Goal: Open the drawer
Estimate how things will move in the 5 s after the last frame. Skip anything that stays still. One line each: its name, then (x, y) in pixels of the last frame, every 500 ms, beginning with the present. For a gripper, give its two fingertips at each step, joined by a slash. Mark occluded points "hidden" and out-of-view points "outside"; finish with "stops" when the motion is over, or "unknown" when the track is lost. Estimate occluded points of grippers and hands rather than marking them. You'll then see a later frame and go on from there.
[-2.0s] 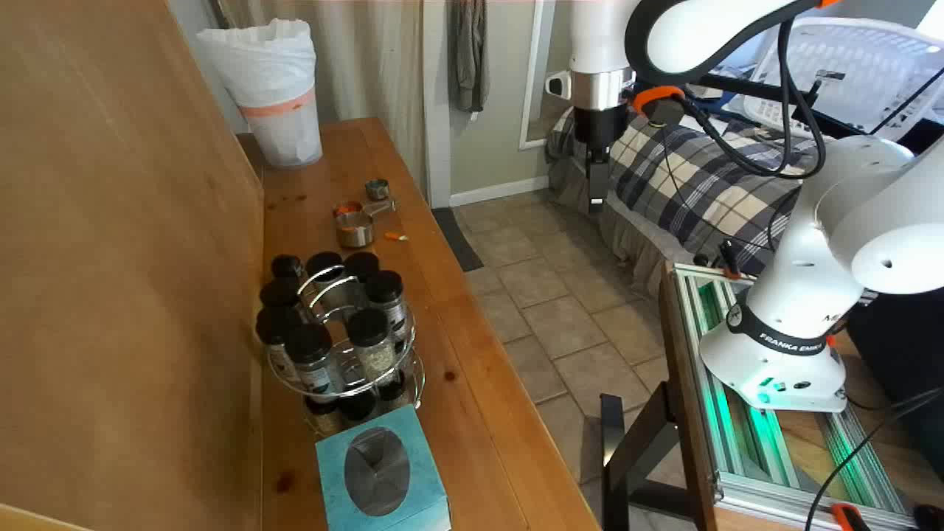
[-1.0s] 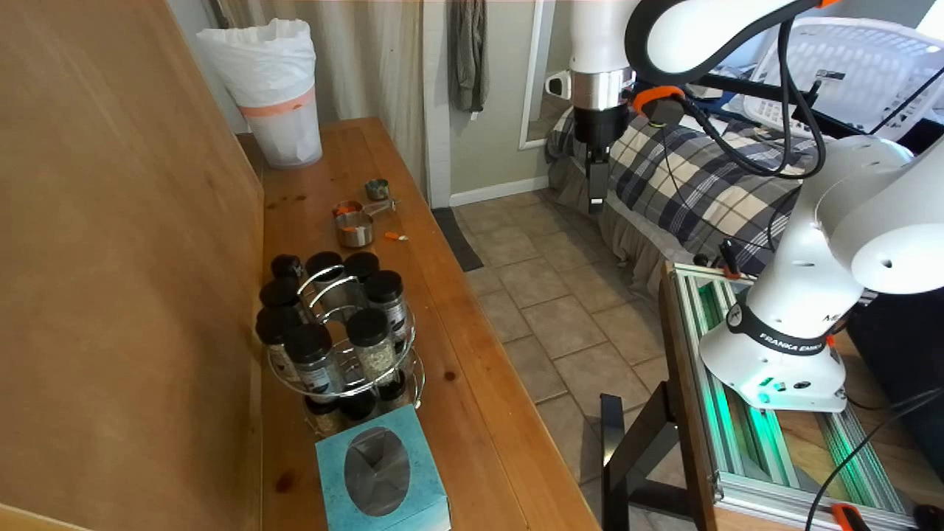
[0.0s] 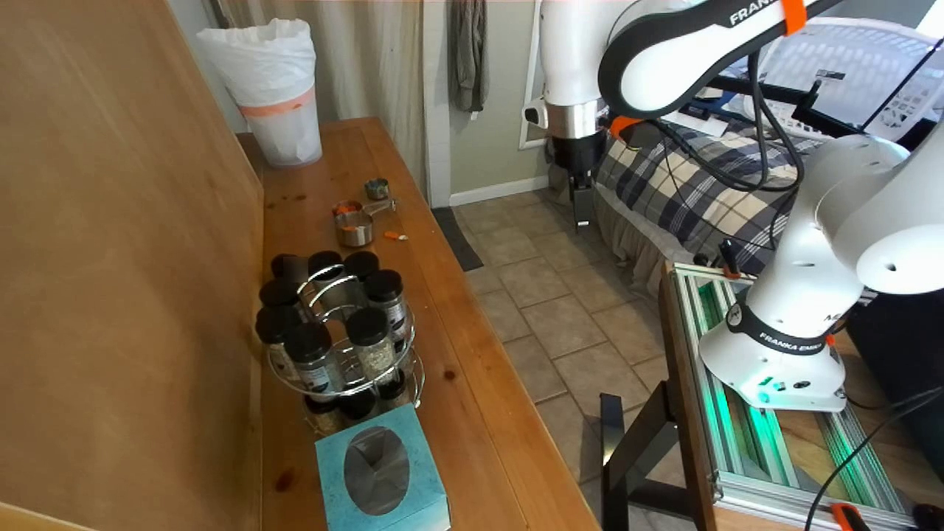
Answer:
gripper: (577, 200)/(581, 231) (562, 228)/(578, 254) (533, 256)/(549, 277) (531, 259)/(545, 279) (525, 268)/(541, 289) (516, 291)/(533, 312) (483, 294)/(501, 319) (483, 294)/(500, 318) (469, 297)/(481, 322) (465, 312)/(478, 337) (457, 330)/(470, 351)

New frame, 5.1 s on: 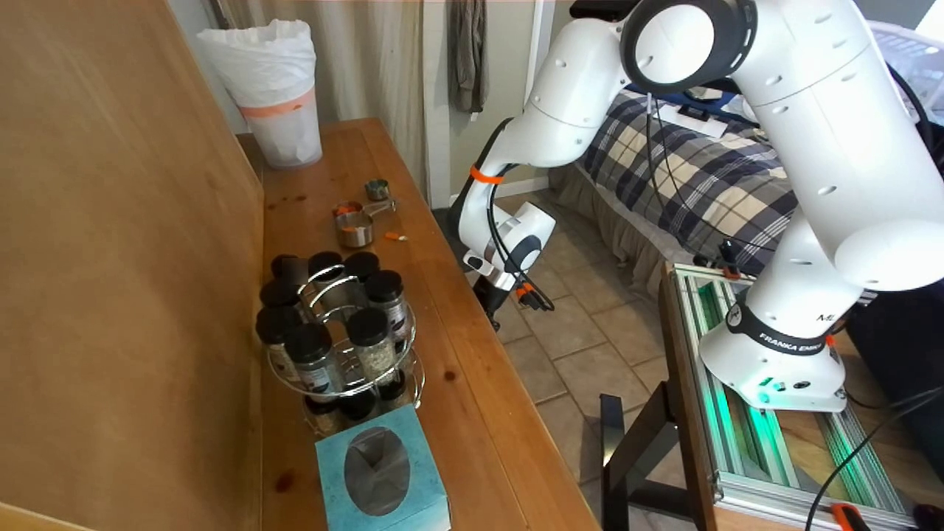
gripper: (456, 330)/(469, 350) (457, 334)/(462, 342) (460, 341)/(465, 347) (452, 337)/(467, 356) (441, 316)/(457, 341) (446, 320)/(459, 346) (450, 334)/(458, 351) (451, 334)/(458, 348) (472, 326)/(479, 340) (505, 316)/(512, 329) (524, 310)/(532, 322)

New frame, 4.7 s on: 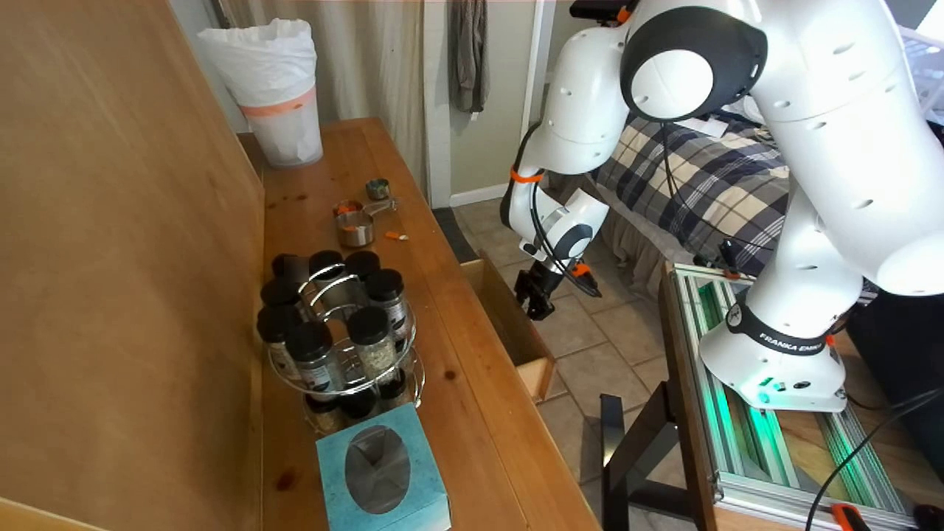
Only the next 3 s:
wooden drawer: (488, 335) (498, 332) (509, 329) stops
gripper: (517, 312)/(524, 325) (528, 309)/(535, 321) (537, 306)/(544, 318) (555, 300)/(560, 311) (578, 241)/(584, 265) (565, 273)/(580, 299) (554, 273)/(573, 303)

